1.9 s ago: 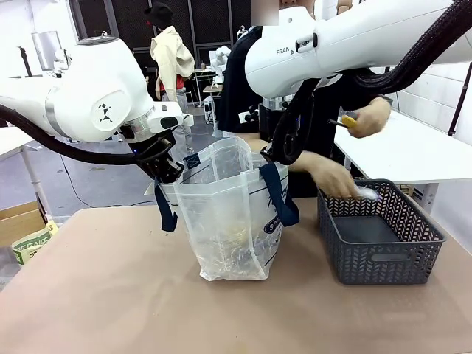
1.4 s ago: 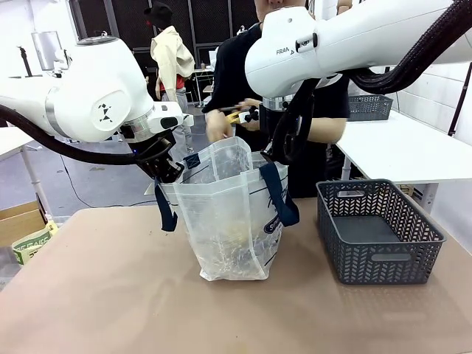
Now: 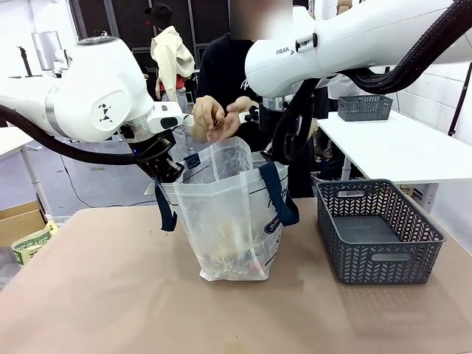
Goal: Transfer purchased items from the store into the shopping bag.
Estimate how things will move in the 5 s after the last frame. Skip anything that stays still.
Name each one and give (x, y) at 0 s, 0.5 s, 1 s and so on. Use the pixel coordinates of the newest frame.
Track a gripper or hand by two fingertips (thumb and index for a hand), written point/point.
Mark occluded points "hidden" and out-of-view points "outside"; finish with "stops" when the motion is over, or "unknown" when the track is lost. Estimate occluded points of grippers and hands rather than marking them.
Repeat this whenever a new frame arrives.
gray plastic basket: (378, 232) (378, 232) (378, 232) (378, 232) (377, 227) (374, 220) (368, 184) (380, 145) (399, 130) (408, 134) (412, 137)
hand on the left: (222, 117)/(212, 128) (224, 153)/(217, 163) (228, 169)/(224, 178) (232, 171)/(227, 179) (229, 171)/(223, 180) (223, 171)/(217, 181) (269, 174)/(265, 184) (298, 177)/(299, 184) (354, 149)/(358, 153) (395, 129)/(400, 134) (402, 130)/(407, 135)
hand on the right: (228, 109)/(212, 134) (302, 167)/(300, 181) (330, 190)/(335, 199) (328, 188)/(335, 196) (333, 182)/(339, 191) (344, 173)/(346, 186) (337, 145)/(338, 156) (343, 121)/(343, 133) (362, 115)/(363, 124) (372, 123)/(375, 133) (376, 131)/(381, 143)
robot's left gripper: (173, 192)/(172, 191) (173, 192)/(172, 191) (173, 192)/(172, 191) (173, 192)/(172, 191) (173, 192)/(172, 191) (173, 192)/(172, 191) (173, 190)/(173, 190) (182, 187)/(182, 187) (198, 185)/(198, 185) (206, 183)/(206, 183) (218, 183)/(218, 183)
robot's right gripper: (282, 177)/(281, 177) (282, 177)/(281, 177) (282, 177)/(281, 177) (282, 177)/(281, 177) (282, 177)/(281, 177) (282, 177)/(281, 177) (280, 177)/(280, 177) (273, 178)/(272, 178) (265, 173)/(265, 173) (252, 171)/(251, 171) (241, 170)/(240, 170)

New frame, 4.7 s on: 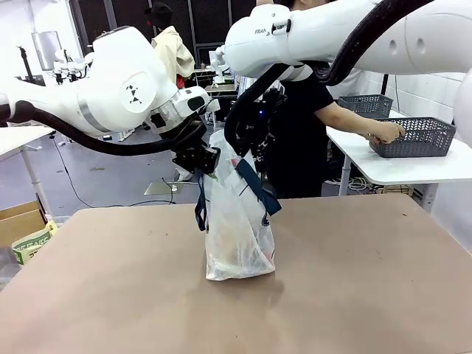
gray plastic basket: (365, 108) (365, 108) (365, 108) (365, 108) (365, 108) (365, 109) (366, 112) (367, 115) (372, 118) (382, 121) (393, 123)
hand on the left: (399, 130)/(404, 135) (404, 130)/(411, 134) (395, 140)/(402, 143) (366, 165)/(368, 170) (337, 190)/(334, 196) (318, 204)/(312, 212) (314, 205)/(307, 213) stops
hand on the right: (374, 128)/(377, 140) (377, 132)/(381, 144) (378, 134)/(381, 145) outside outside outside outside outside (362, 111)/(358, 117) (372, 113)/(368, 118) (381, 115)/(377, 120)
robot's left gripper: (214, 183)/(214, 183) (219, 183)/(218, 183) (219, 183)/(218, 183) (219, 183)/(219, 183) (225, 178)/(225, 178) (231, 173)/(227, 174) (242, 162)/(224, 168) (250, 162)/(224, 171) (256, 172)/(231, 180) (251, 183)/(229, 187) (245, 186)/(235, 187)

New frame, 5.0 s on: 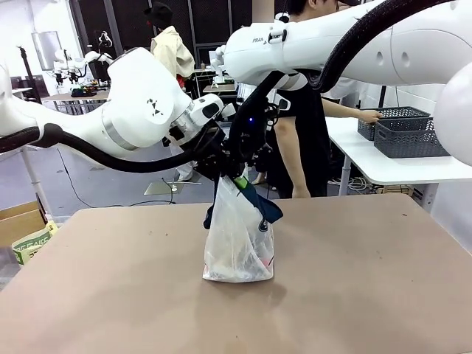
hand on the left: (310, 206)/(304, 214) (312, 206)/(305, 214) (307, 206)/(300, 214) (307, 206)/(300, 214) (312, 206)/(305, 214) (319, 206)/(312, 214) (325, 206)/(319, 215) (329, 206)/(323, 215) (333, 206)/(327, 215) (335, 206)/(329, 214) (338, 206)/(332, 214)
hand on the right: (381, 115)/(377, 120) (361, 101)/(367, 104) outside outside outside outside outside outside outside outside outside
robot's right gripper: (242, 179)/(241, 179) (239, 180)/(239, 179) (239, 180)/(239, 179) (242, 179)/(239, 179) (265, 172)/(245, 164) (290, 168)/(258, 154) (323, 159)/(293, 159) (325, 153)/(302, 154) (327, 155)/(302, 155) (326, 155)/(303, 155) (335, 148)/(319, 148)

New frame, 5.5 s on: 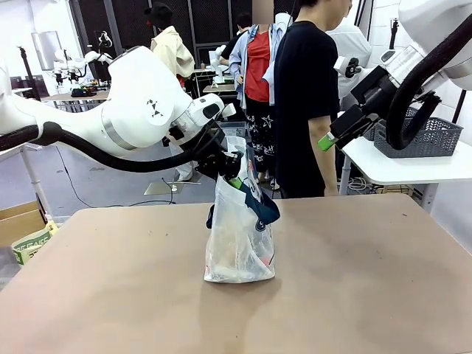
translucent shopping bag with navy handles: (240, 219) (228, 218) (215, 217) (200, 211) (165, 195) (126, 196) (101, 214) (94, 206) (88, 218) (85, 224) (83, 226)
hand on the right: outside outside outside outside outside outside (280, 181)/(275, 189) (280, 177)/(277, 184) (279, 173)/(275, 178) (274, 172)/(270, 177) (270, 172)/(266, 177)
robot's left gripper: (239, 187)/(238, 187) (215, 182)/(214, 182) (211, 190)/(211, 190) (199, 171)/(198, 171) (164, 148)/(163, 148) (118, 152)/(117, 151) (95, 170)/(95, 170) (86, 174)/(85, 174) (74, 184)/(73, 184) (65, 198)/(65, 197) (66, 196)/(65, 196)

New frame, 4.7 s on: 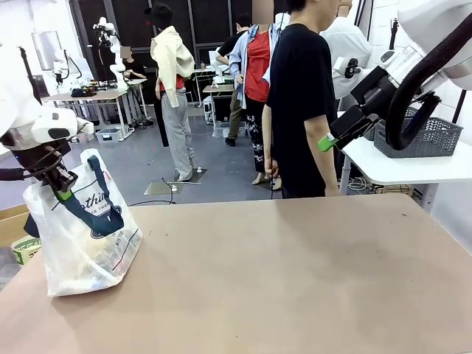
hand on the left: (341, 206)/(335, 214) (339, 206)/(333, 214) (336, 206)/(330, 215) (335, 206)/(329, 215) (284, 197)/(288, 204) (271, 191)/(276, 199) (269, 188)/(272, 197) (269, 189)/(273, 197) stops
hand on the right: (272, 171)/(268, 176) (268, 172)/(265, 178) (266, 175)/(263, 181) outside outside outside (269, 177)/(264, 183) (270, 180)/(265, 185) stops
robot's left gripper: (66, 196)/(65, 196) (66, 196)/(65, 196) (66, 197)/(64, 196) (69, 196)/(52, 189) (71, 189)/(42, 176) (70, 186)/(40, 173) (73, 159)/(44, 149) (105, 132)/(90, 126) (113, 147)/(112, 140) (113, 145)/(117, 136) (114, 147)/(117, 137)

